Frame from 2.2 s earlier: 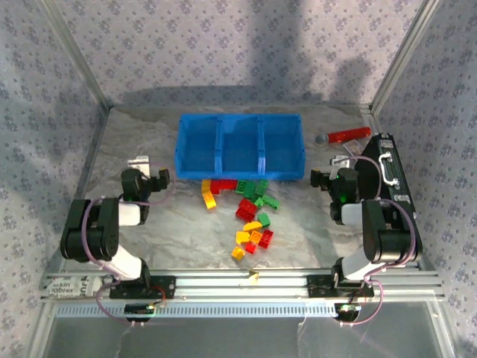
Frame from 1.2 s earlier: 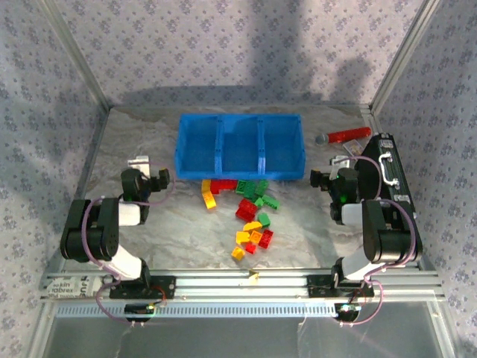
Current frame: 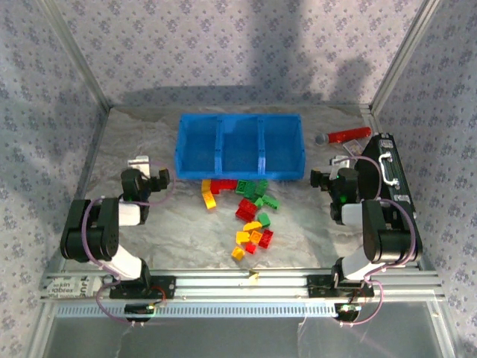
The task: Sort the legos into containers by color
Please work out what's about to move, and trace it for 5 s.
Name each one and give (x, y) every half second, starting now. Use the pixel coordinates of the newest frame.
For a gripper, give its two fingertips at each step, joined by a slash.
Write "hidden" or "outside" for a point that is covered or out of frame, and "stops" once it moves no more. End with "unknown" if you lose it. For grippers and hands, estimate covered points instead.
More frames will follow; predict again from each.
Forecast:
yellow lego brick: (209, 200) (209, 200) (209, 200) (209, 200) (209, 200) (209, 200) (209, 201) hidden hidden (197, 137) (198, 139)
robot's left gripper: (137, 171)/(162, 170) (137, 171)/(162, 170) (133, 167)/(159, 164) (137, 155)/(164, 149) (178, 189)/(202, 184) (196, 203)/(214, 200) (206, 201)/(213, 200) (199, 171)/(205, 171) (195, 142)/(218, 143) (188, 200)/(207, 198) (175, 204)/(192, 199)
robot's right gripper: (318, 170)/(343, 171) (318, 170)/(343, 171) (315, 165)/(341, 164) (307, 158)/(330, 164) (284, 184)/(305, 183) (283, 187)/(302, 185) (284, 185)/(303, 183) (286, 180)/(305, 179) (289, 179)/(309, 176) (270, 193)/(286, 187) (265, 202)/(275, 196)

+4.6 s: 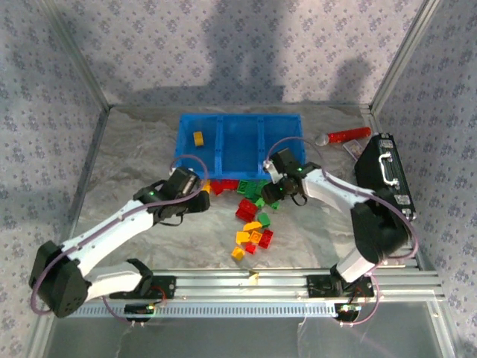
long green lego brick: (271, 201) (270, 201) (274, 177) (278, 152) stops
robot's left gripper: (186, 202)/(204, 200) (175, 204)/(192, 199) (178, 203)/(194, 200) (192, 206)/(209, 205) (220, 205)/(236, 208) (238, 209)/(253, 214) (234, 214)/(253, 221) (232, 216)/(250, 223) (232, 216)/(246, 221) (226, 180)/(242, 184) (228, 141)/(252, 148)
robot's right gripper: (268, 196)/(282, 190) (265, 205)/(275, 199) (269, 194)/(273, 191) (274, 146)/(287, 143) (267, 154)/(288, 146) (279, 186)/(299, 181) (283, 185)/(303, 181) (286, 184)/(306, 180) (287, 184)/(307, 181) stops

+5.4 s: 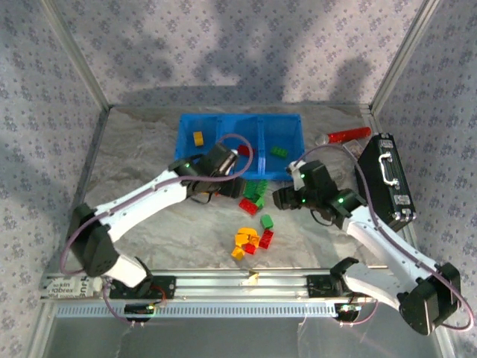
red lego brick: (246, 151) (246, 151) (246, 151) (246, 151) (246, 151) (246, 151) (246, 151) (246, 151) (246, 151) (246, 144) (246, 139)
red lego brick: (266, 239) (266, 239) (264, 238) (262, 238) (260, 237) (261, 237) (263, 237) (269, 222) (247, 147) (243, 157) (240, 166)
robot's left gripper: (217, 180)/(239, 186) (190, 209)/(209, 208) (189, 210)/(208, 208) (186, 209)/(205, 207) (185, 211)/(204, 209) (183, 213)/(202, 210) (183, 214)/(201, 211) (181, 212)/(198, 209) (191, 216)/(208, 215) (185, 211)/(202, 209) (194, 200)/(209, 199)
robot's right gripper: (277, 196)/(295, 190) (267, 231)/(283, 229) (261, 232)/(274, 233) (260, 232)/(274, 233) (254, 231)/(269, 232) (253, 233)/(267, 233) (258, 232)/(268, 233) (264, 213)/(272, 214) (241, 139)/(250, 139) (231, 144)/(257, 139) (258, 159)/(280, 156)

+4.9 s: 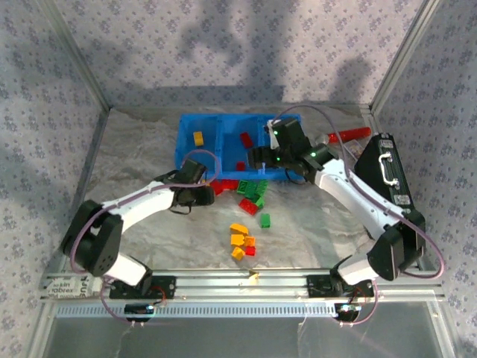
yellow lego brick: (205, 186) hidden hidden hidden hidden hidden (194, 149) stops
curved yellow lego brick: (238, 229) (238, 229) (238, 229) (238, 229) (238, 229) (238, 229) (238, 229) hidden (239, 229) (231, 216) (213, 182)
robot's left gripper: (194, 200)/(209, 198) (197, 194)/(210, 193) (199, 189)/(211, 189) (199, 190)/(205, 190) (192, 148)/(199, 148) (187, 163)/(211, 164) (179, 205)/(199, 202) (174, 211)/(193, 208) (175, 212)/(193, 209) (174, 211)/(191, 208) (168, 207)/(184, 204)
robot's right gripper: (252, 157)/(275, 153) (263, 163)/(284, 161) (264, 165)/(284, 163) (264, 165)/(283, 164) (265, 167)/(284, 165) (266, 183)/(285, 180) (242, 228)/(255, 217) (229, 231)/(240, 219) (232, 229)/(241, 218) (236, 226)/(240, 222) (200, 167)/(204, 163)

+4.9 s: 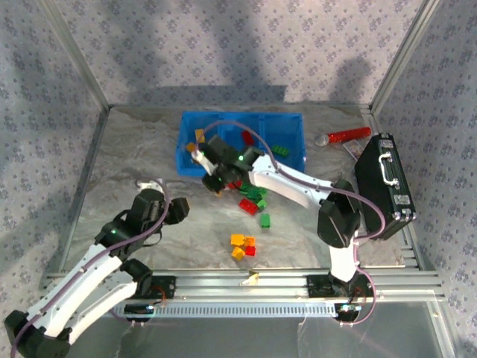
curved yellow lego brick: (215, 189) (202, 154) stops
small yellow lego brick: (237, 239) (237, 239) (237, 239) (237, 239) (237, 239) (237, 239) (229, 230) (204, 155) (201, 137) (205, 137) (208, 136)
robot's left gripper: (168, 206)/(184, 203) (176, 210)/(193, 210) (215, 220)/(232, 227) (230, 229)/(246, 236) (229, 234)/(244, 240) (232, 237)/(243, 241) (227, 230)/(237, 233) (186, 161)/(196, 159) (186, 155)/(209, 153) (177, 200)/(198, 199) (176, 207)/(196, 204)
robot's right gripper: (210, 184)/(214, 180) (195, 155)/(214, 140) (239, 157)/(263, 143) (262, 177)/(287, 168) (267, 180)/(291, 173) (268, 179)/(293, 172) (270, 179)/(294, 172) (270, 181)/(294, 174) (266, 193)/(290, 185) (251, 241)/(268, 232) (246, 249)/(263, 244)

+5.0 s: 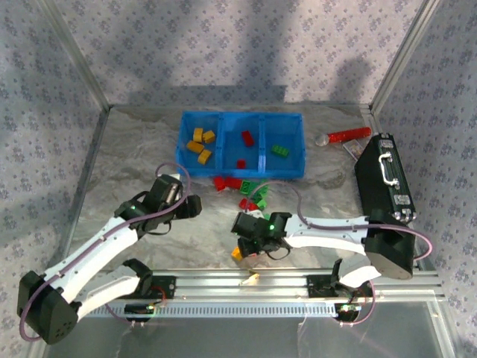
small red lego brick: (250, 251) hidden hidden hidden hidden hidden hidden (233, 134) stops
robot's left gripper: (176, 207)/(196, 204) (175, 208)/(195, 206) (175, 209)/(195, 207) (176, 209)/(195, 206) (175, 209)/(195, 206) (178, 210)/(198, 209) (200, 226)/(218, 231) (226, 239)/(242, 247) (232, 248)/(245, 255) (231, 252)/(242, 258) (229, 243)/(236, 246)
robot's right gripper: (246, 249)/(263, 244) (244, 249)/(259, 247) (245, 250)/(258, 248) (246, 250)/(259, 249) (250, 246)/(260, 244) (245, 163)/(255, 162) (233, 150)/(259, 145) (254, 167)/(280, 162) (268, 175)/(295, 173) (273, 177)/(299, 176) (278, 177)/(304, 177)

